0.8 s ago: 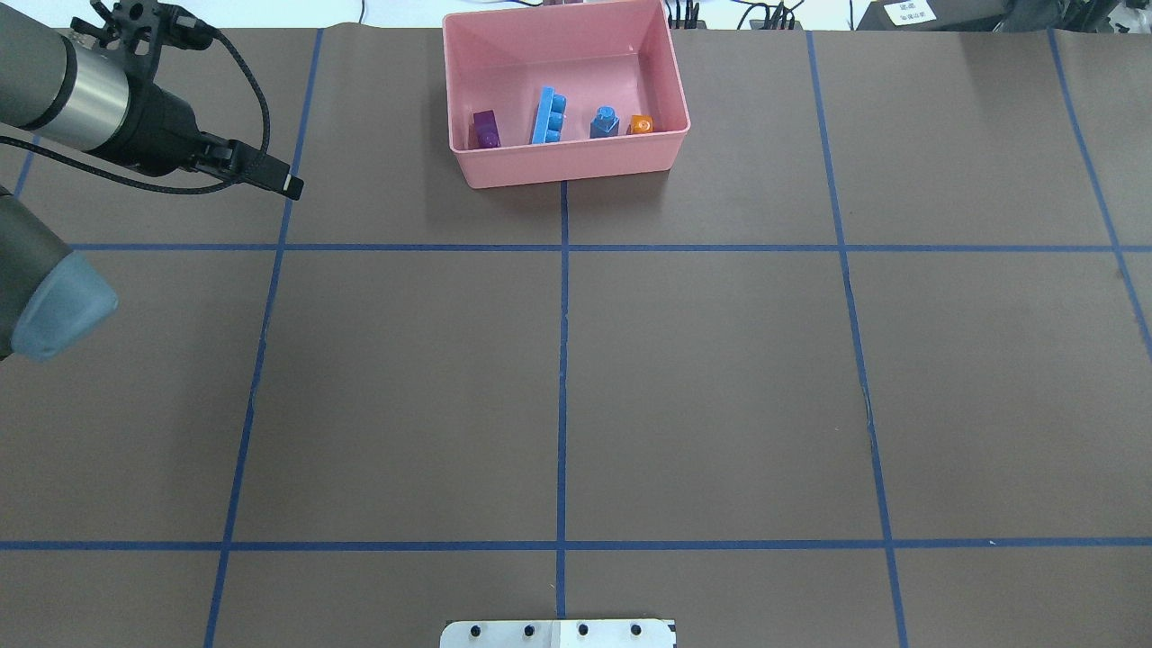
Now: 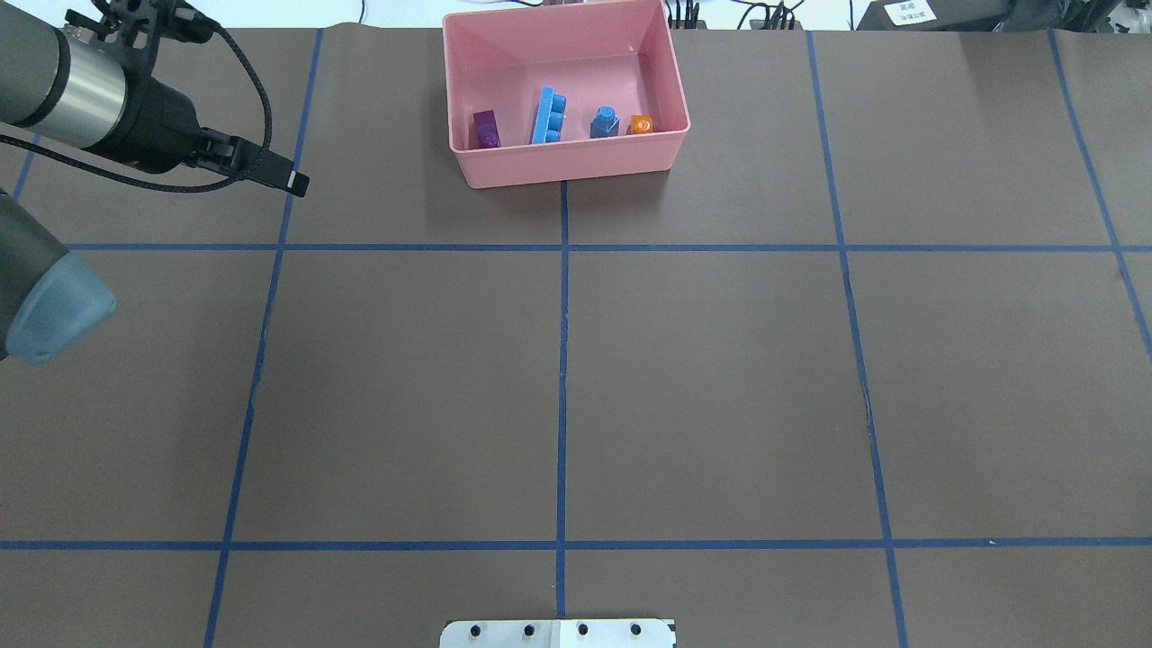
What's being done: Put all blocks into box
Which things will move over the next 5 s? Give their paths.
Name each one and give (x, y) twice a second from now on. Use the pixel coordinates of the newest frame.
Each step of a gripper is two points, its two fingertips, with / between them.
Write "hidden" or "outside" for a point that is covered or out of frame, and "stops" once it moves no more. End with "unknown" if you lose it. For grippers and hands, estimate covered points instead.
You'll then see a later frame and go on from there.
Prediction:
green block: hidden hidden hidden hidden hidden hidden (1058, 189) (880, 139) (701, 89) (629, 77) (576, 81)
robot's left gripper: (248, 170)/(308, 187) (252, 169)/(312, 186) (253, 169)/(313, 187) (227, 183)/(288, 200) (107, 187)/(168, 214) outside outside outside stops
robot's right gripper: outside outside outside outside outside outside (1048, 181)/(1076, 178) (831, 122)/(860, 123) (663, 64)/(692, 67) (596, 33)/(622, 37) (552, 60)/(575, 66)

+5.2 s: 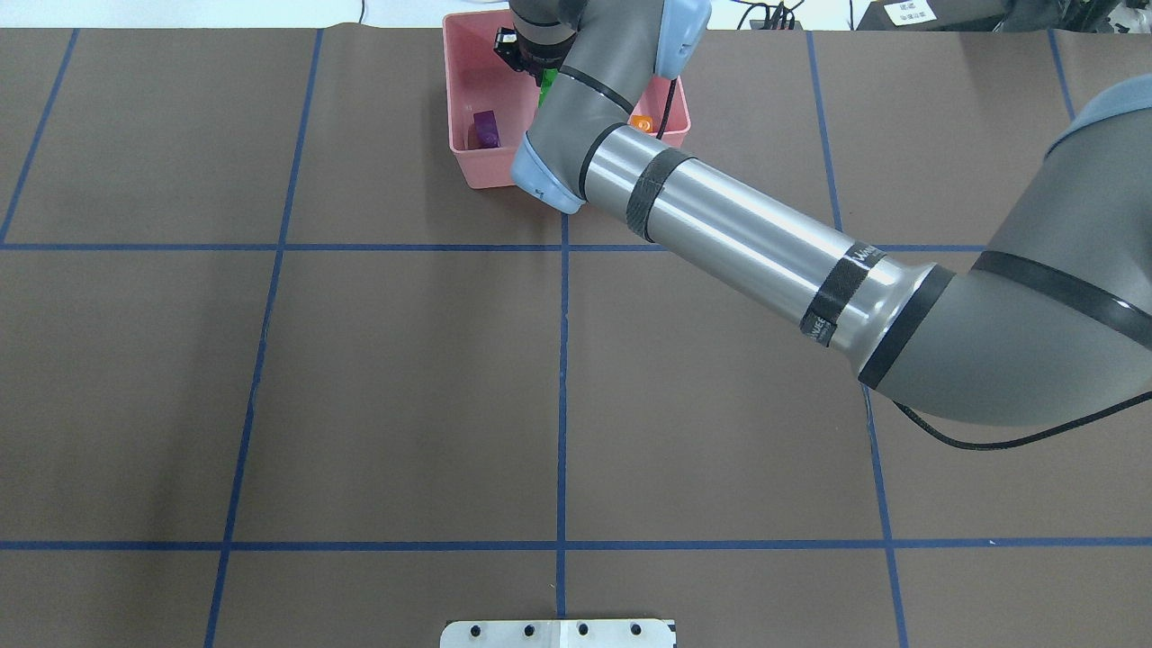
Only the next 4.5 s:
green block: (551, 83) hidden (592, 133) stops
robot's right gripper: (548, 80)/(572, 85) (534, 85)/(595, 94) (568, 63)/(636, 62) (716, 51)/(789, 41) (955, 97)/(1023, 79) outside outside outside outside outside

